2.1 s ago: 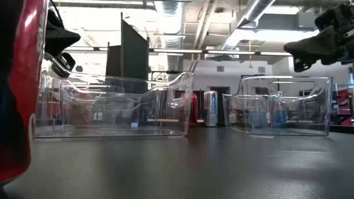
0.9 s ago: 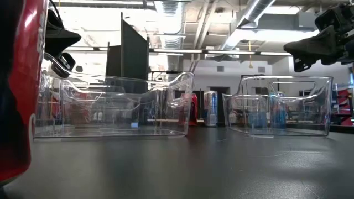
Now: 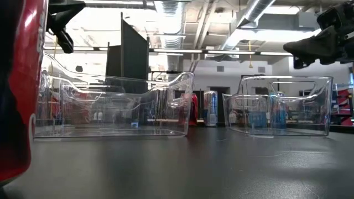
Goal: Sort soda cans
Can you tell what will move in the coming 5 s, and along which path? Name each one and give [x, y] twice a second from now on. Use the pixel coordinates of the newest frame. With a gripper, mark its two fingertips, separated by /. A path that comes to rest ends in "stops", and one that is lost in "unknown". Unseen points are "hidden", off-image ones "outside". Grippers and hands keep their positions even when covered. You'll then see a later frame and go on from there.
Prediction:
robot's left gripper: [86, 6]/[86, 6] [90, 12]/[90, 12] [96, 25]/[96, 20] [100, 16]/[105, 12] [105, 26]/[111, 25] [97, 41]/[108, 42] [87, 69]/[99, 73] [82, 77]/[95, 81] [80, 82]/[94, 86] [79, 85]/[92, 90] [81, 84]/[94, 89]
robot's right gripper: [286, 46]/[283, 47] [287, 4]/[285, 7] outside [284, 4]/[283, 6] [284, 4]/[283, 6] [284, 3]/[283, 6] [284, 4]/[283, 6] [282, 6]/[282, 8] stops

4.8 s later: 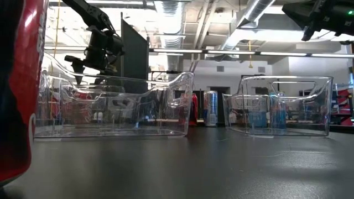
robot's left gripper: [79, 85]/[93, 90] [117, 76]/[128, 77] [162, 61]/[169, 59] [137, 65]/[147, 66] [96, 72]/[110, 76] [79, 73]/[99, 80] [77, 82]/[97, 88] [76, 89]/[97, 96] [75, 90]/[95, 98] stops

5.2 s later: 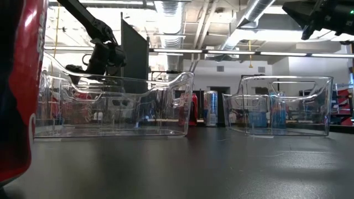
red soda can: [83, 108] [83, 108] [85, 108] [86, 108] [87, 108] [88, 108] [88, 108] [88, 108] [89, 108] [89, 108] [89, 103]
robot's left gripper: [75, 92]/[95, 100] [75, 96]/[95, 104] [76, 97]/[96, 104] [77, 98]/[96, 104] [78, 99]/[97, 105] [80, 100]/[99, 105] [81, 100]/[99, 105] [82, 101]/[99, 105] [81, 101]/[98, 105] [81, 100]/[98, 105] [79, 94]/[96, 98]

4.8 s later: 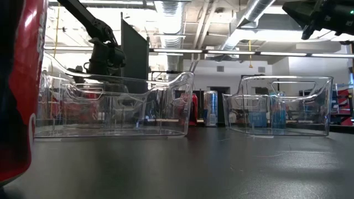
red soda can: [89, 106] [88, 98] [90, 93] [91, 86] [93, 79] [101, 75] [108, 71] [110, 89] [109, 101] [109, 105] [109, 105]
robot's left gripper: [79, 97]/[96, 101] [77, 90]/[94, 95] [79, 86]/[95, 89] [81, 79]/[98, 81] [83, 71]/[100, 71] [90, 67]/[107, 66] [97, 69]/[115, 67] [99, 84]/[117, 85] [100, 93]/[117, 96] [100, 98]/[117, 101] [100, 98]/[117, 101]

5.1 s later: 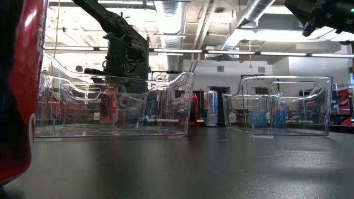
red and black soda can: [17, 87] [17, 87] [17, 87] [17, 87] [17, 87] [17, 87] [17, 87] [16, 87] [16, 87] [17, 87] [10, 83]
robot's left gripper: [100, 98]/[117, 101] [99, 97]/[119, 101] [105, 91]/[124, 94] [132, 73]/[150, 71] [164, 62]/[179, 55] [178, 79]/[192, 74] [180, 87]/[194, 84] [182, 89]/[195, 85] [181, 98]/[195, 96] [181, 97]/[196, 96] [182, 102]/[196, 101]

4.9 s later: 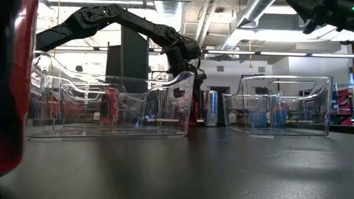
red soda can: [189, 109] [189, 109] [189, 109] [190, 109] [192, 104] [181, 82] [169, 72] [158, 65] [153, 63] [156, 61] [145, 68]
robot's left gripper: [182, 102]/[196, 101] [183, 102]/[195, 101] [183, 103]/[196, 101] [184, 100]/[196, 99] [185, 95]/[197, 93] [177, 74]/[189, 72] [162, 59]/[174, 58] [155, 56]/[167, 57] [150, 54]/[162, 55] [154, 55]/[166, 56] [137, 55]/[149, 54]
robot's right gripper: outside outside outside outside outside/[286, 0] outside/[285, 1] [285, 1]/[284, 3] [284, 2]/[283, 4] stops

